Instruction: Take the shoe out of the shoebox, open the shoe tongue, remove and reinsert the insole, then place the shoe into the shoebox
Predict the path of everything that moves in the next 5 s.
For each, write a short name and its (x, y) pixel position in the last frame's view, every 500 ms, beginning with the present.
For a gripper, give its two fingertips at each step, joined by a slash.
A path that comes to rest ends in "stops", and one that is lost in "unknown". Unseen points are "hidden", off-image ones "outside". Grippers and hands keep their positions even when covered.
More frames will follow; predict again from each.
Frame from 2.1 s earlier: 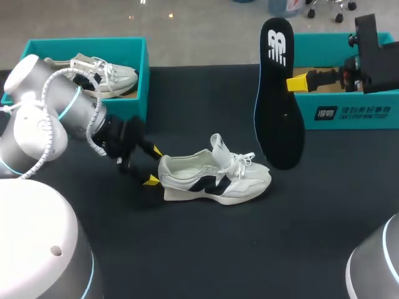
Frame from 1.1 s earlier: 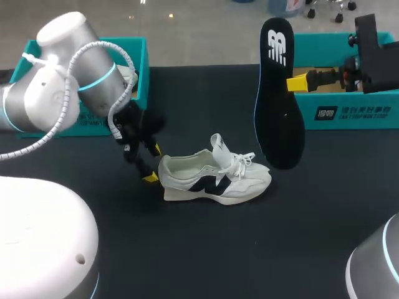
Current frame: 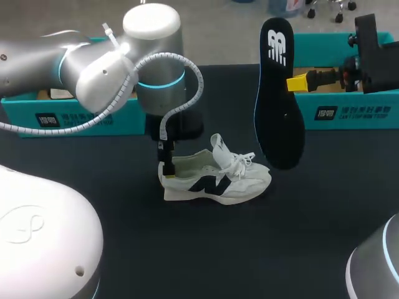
white sneaker with black logo: (214, 177) (214, 177) (214, 177) (214, 177) (214, 177) (214, 177) (214, 177) (214, 177) (214, 177) (215, 176) (207, 167)
robot's left gripper: (170, 152)/(170, 177) (169, 152)/(169, 177) (169, 152)/(169, 177) (176, 145)/(175, 170) (186, 140)/(184, 165) (199, 141)/(199, 166) (201, 146)/(201, 170) (205, 154)/(205, 169) (204, 165)/(204, 166) (204, 165)/(204, 166) (201, 152)/(200, 154)

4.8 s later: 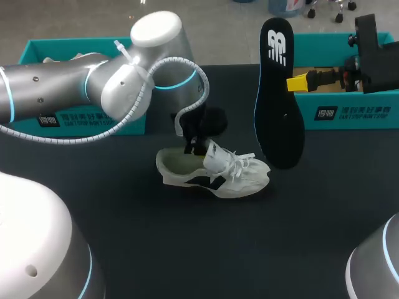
white sneaker with black logo: (213, 171) (198, 162) (192, 157) (196, 156) (204, 162) (213, 168) (217, 170) stops
black and blue insole: (279, 96) (279, 96) (279, 96) (279, 96) (279, 96) (279, 96) (279, 96) (279, 96) (279, 96) (279, 95) (288, 73)
robot's left gripper: (206, 158)/(205, 159) (196, 145)/(195, 146) (196, 142)/(194, 143) (203, 143)/(201, 143) (213, 147)/(212, 147) (224, 157)/(222, 157) (233, 162)/(228, 162) (249, 142)/(221, 143) (239, 117)/(206, 124) (224, 119)/(190, 124) (232, 97)/(203, 110)
robot's right gripper: (288, 85)/(288, 85) (288, 85)/(288, 85) (288, 85)/(288, 85) (288, 85)/(288, 85) (288, 85)/(288, 85) (288, 85)/(288, 85) (288, 85)/(288, 85) (288, 85)/(288, 85) (288, 85)/(288, 85) (288, 85)/(288, 85) (298, 65)/(299, 65)

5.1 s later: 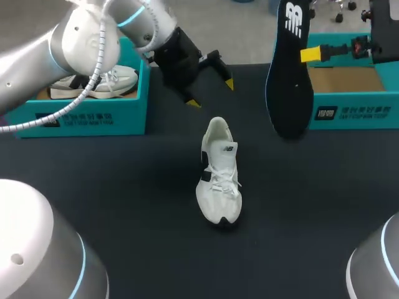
black and blue insole: (290, 68) (286, 48) (276, 41) (261, 39) (246, 36) (237, 42) (232, 44) (229, 44) (228, 44) (225, 44) (223, 46)
robot's left gripper: (231, 90)/(202, 105) (220, 63)/(197, 85) (213, 45)/(197, 69) (221, 33)/(210, 58) (222, 33)/(218, 60) (224, 36)/(223, 60) (227, 40)/(226, 57) (228, 47)/(228, 49) (229, 48)/(229, 50) (225, 48)/(225, 50) (222, 50)/(222, 52)
robot's right gripper: (301, 58)/(301, 58) (297, 34)/(297, 35) (286, 31)/(286, 32) (272, 29)/(272, 29) (253, 25)/(253, 25) (243, 26)/(243, 26) (238, 29)/(238, 29) (235, 29)/(235, 29) (237, 29)/(237, 29) (240, 16)/(247, 32) (268, 23)/(275, 45)

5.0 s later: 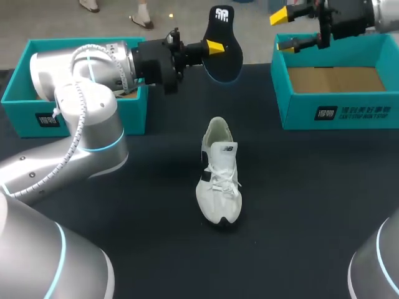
black and blue insole: (223, 46) (219, 49) (218, 49) (217, 49) (217, 49) (217, 49) (215, 49) (216, 48) (217, 46) (217, 52) (218, 54)
robot's left gripper: (222, 50)/(222, 52) (220, 52)/(220, 54) (218, 52)/(217, 54) (217, 52)/(217, 54) (217, 52)/(217, 54) (217, 52)/(217, 54) (216, 48)/(216, 51) (213, 44)/(214, 47) (214, 38)/(214, 41) (214, 44)/(214, 45) (214, 38)/(213, 38)
robot's right gripper: (268, 23)/(275, 45) (291, 34)/(296, 57) (292, 36)/(296, 58) (311, 37)/(309, 64) (317, 60)/(313, 87) stops

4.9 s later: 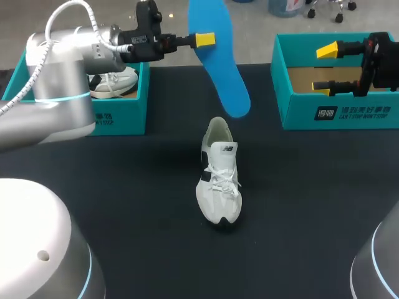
black and blue insole: (218, 52) (219, 63) (221, 74) (223, 85) (226, 87) (229, 87) stops
robot's left gripper: (214, 39)/(213, 39) (216, 47)/(215, 47) (216, 56)/(216, 54) (220, 69)/(220, 67) (225, 68)/(225, 66) (229, 70)/(229, 68) stops
robot's right gripper: (316, 57)/(312, 85) (316, 57)/(312, 85) (316, 57)/(312, 85) (316, 57)/(312, 85) (311, 53)/(312, 79) (290, 47)/(307, 65) (276, 48)/(307, 59) (264, 52)/(300, 56) (234, 54)/(274, 51) (217, 60)/(259, 56) (209, 61)/(250, 55)

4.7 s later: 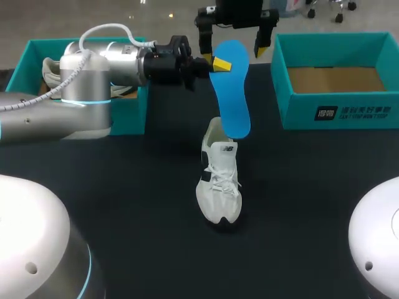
robot's right gripper: (212, 61)/(254, 56) (208, 60)/(250, 55) (206, 61)/(248, 58) (214, 55)/(255, 58) (223, 31)/(262, 46) (244, 30)/(277, 45) (252, 22)/(273, 45) (270, 32)/(283, 57) (281, 48)/(287, 73) (289, 60)/(293, 85) (292, 63)/(295, 88)

